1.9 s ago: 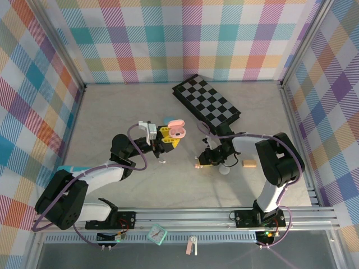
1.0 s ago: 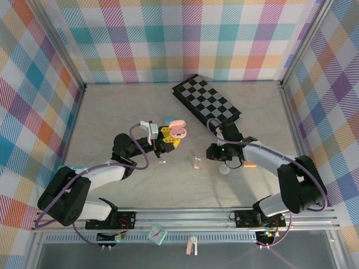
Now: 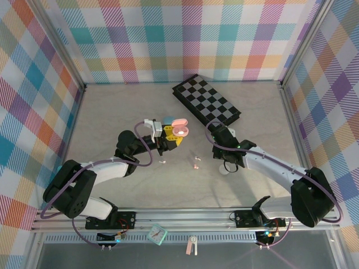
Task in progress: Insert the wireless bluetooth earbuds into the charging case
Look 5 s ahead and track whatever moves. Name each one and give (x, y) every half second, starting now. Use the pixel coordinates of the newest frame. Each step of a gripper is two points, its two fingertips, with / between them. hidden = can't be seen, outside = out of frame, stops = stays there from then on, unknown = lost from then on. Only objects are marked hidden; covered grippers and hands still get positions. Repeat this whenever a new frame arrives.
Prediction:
robot's right gripper: (218, 150)/(221, 151) (208, 156)/(212, 156) (203, 159)/(211, 161) (205, 154)/(213, 156) (202, 158)/(208, 160) (201, 159)/(206, 161) (201, 160)/(205, 162) (201, 161)/(204, 162) (211, 154)/(215, 154) (218, 152)/(221, 153) (215, 149)/(219, 150)

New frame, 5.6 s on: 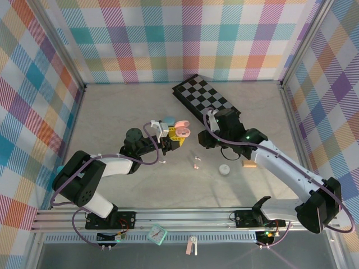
pink charging case: (182, 129) (182, 129) (182, 129) (182, 129) (181, 129) (172, 126) (167, 124) (165, 123) (165, 123) (171, 126) (178, 127)
pink earbud: hidden hidden hidden (183, 132) (183, 132) (174, 129) (170, 127) (168, 125) (169, 126) (174, 128) (181, 130)
robot's left gripper: (182, 132)/(184, 137) (182, 133)/(184, 138) (182, 133)/(184, 138) (182, 132)/(184, 138) (181, 132)/(183, 137) (172, 130)/(174, 135) (163, 125)/(166, 130) (163, 125)/(166, 129) (163, 124)/(166, 129) (167, 128)/(170, 133) (179, 130)/(181, 136)
robot's right gripper: (199, 138)/(203, 137) (188, 129)/(190, 127) (186, 131)/(188, 129) (184, 133)/(189, 128) (202, 136)/(209, 133) (201, 158)/(207, 160) (192, 163)/(198, 163) (194, 165)/(198, 165) (194, 165)/(197, 165) (191, 150)/(194, 150) (181, 129)/(183, 129)

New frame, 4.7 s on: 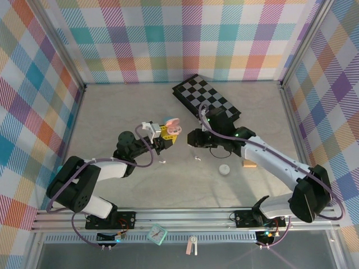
pink charging case: (173, 127) (179, 127) (181, 127) (181, 127) (181, 126) (181, 126) (181, 127) (181, 127) (181, 125) (181, 125) (187, 127)
robot's left gripper: (173, 130)/(176, 135) (180, 130)/(183, 135) (181, 129)/(183, 135) (181, 129)/(184, 134) (181, 128)/(184, 134) (181, 128)/(184, 134) (181, 128)/(184, 134) (180, 127)/(183, 133) (180, 124)/(183, 129) (180, 123)/(183, 129) (172, 127)/(182, 144)
robot's right gripper: (188, 140)/(190, 140) (177, 124)/(179, 124) (176, 126)/(178, 126) (175, 125)/(179, 125) (177, 124)/(181, 124) (180, 124)/(186, 122) (177, 117)/(184, 116) (188, 119)/(197, 118) (181, 121)/(186, 127) (181, 122)/(182, 125) (190, 121)/(193, 124)

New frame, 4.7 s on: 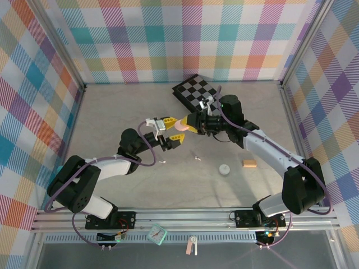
pink charging case: (182, 125) (191, 129) (184, 127) (185, 128) (185, 128) (185, 128) (185, 128) (185, 128) (185, 128) hidden hidden
white round charging case: (224, 169) (224, 169) (224, 169) (224, 169) (224, 169) (224, 169) (223, 168) (217, 156) (204, 127) (202, 124) (200, 121)
robot's left gripper: (179, 122)/(184, 134) (167, 131)/(178, 148) (163, 137)/(175, 153) (167, 141)/(178, 157) (171, 139)/(181, 156) (171, 139)/(180, 157) (171, 139)/(180, 157) (171, 135)/(183, 151) (184, 129)/(196, 144) (196, 123)/(204, 132) (196, 121)/(200, 124)
robot's right gripper: (183, 122)/(185, 125) (191, 126)/(194, 128) (183, 125)/(186, 127) (185, 124)/(197, 127) (209, 147)/(226, 145) (217, 171)/(232, 166) (220, 171)/(230, 169) (211, 155)/(219, 154) (202, 123)/(206, 127) (200, 117)/(201, 123) (200, 116)/(201, 121)

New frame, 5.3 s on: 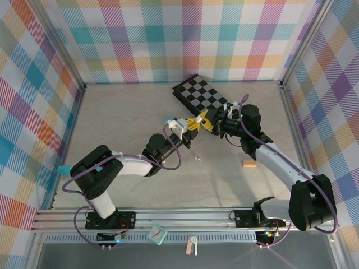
white round charging case: (199, 119) (202, 122) (200, 134) (201, 139) (199, 138) (198, 137) (196, 137) (196, 137) (196, 137) (194, 136) (185, 136)
robot's left gripper: (197, 121)/(199, 123) (199, 125)/(201, 126) (194, 136)/(195, 137) (197, 141)/(197, 143) (196, 136)/(197, 144) (197, 136)/(197, 143) (198, 138)/(198, 142) (198, 139)/(198, 142) (197, 138)/(197, 141) (194, 136)/(194, 140) (190, 137)/(190, 140)
robot's right gripper: (201, 116)/(201, 121) (205, 117)/(211, 125) (210, 141)/(216, 127) (204, 146)/(205, 135) (203, 141)/(203, 138) (202, 139)/(202, 135) (199, 139)/(199, 136) (198, 140)/(199, 130) (198, 130)/(202, 118) (199, 134)/(207, 116) (195, 136)/(202, 119)

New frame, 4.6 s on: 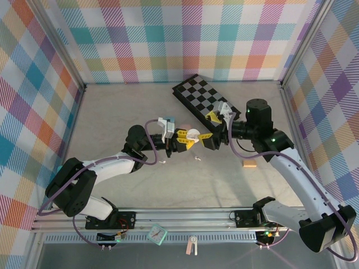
white round charging case: (193, 136) (183, 136) (180, 137) (179, 137) (179, 136) (177, 136) (175, 139) stops
robot's left gripper: (193, 137)/(194, 141) (185, 136)/(185, 140) (180, 139)/(181, 142) (181, 140)/(181, 143) (180, 137)/(181, 140) (177, 138)/(178, 141) (176, 140)/(176, 144) stops
robot's right gripper: (198, 137)/(205, 118) (196, 134)/(205, 119) (187, 142)/(193, 127) (183, 134)/(191, 122) (198, 133)/(209, 123) (196, 143)/(210, 140) (190, 155)/(199, 150) (190, 161)/(198, 157) (185, 162)/(192, 159) (189, 160)/(196, 157) (193, 163)/(196, 162)

